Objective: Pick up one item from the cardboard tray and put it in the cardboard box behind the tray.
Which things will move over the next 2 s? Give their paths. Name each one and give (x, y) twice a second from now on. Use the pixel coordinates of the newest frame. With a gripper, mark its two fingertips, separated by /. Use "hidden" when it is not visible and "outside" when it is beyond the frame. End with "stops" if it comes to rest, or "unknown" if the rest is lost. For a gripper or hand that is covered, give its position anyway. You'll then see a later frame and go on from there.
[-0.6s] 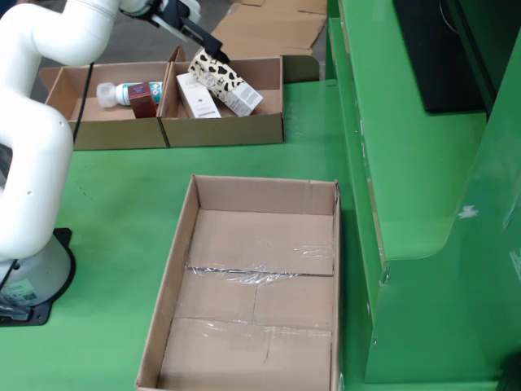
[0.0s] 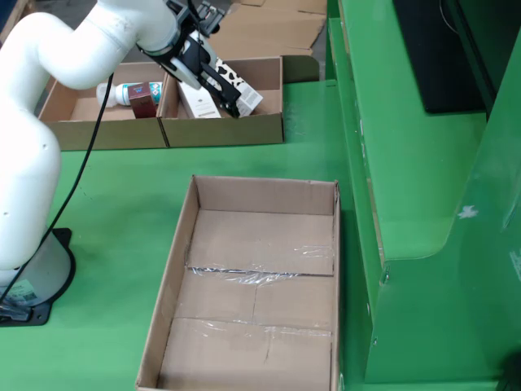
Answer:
robot's right gripper: (192, 89)/(239, 122) (191, 110)/(235, 152) (169, 129)/(216, 175) (141, 169)/(175, 225) (112, 212)/(122, 286)

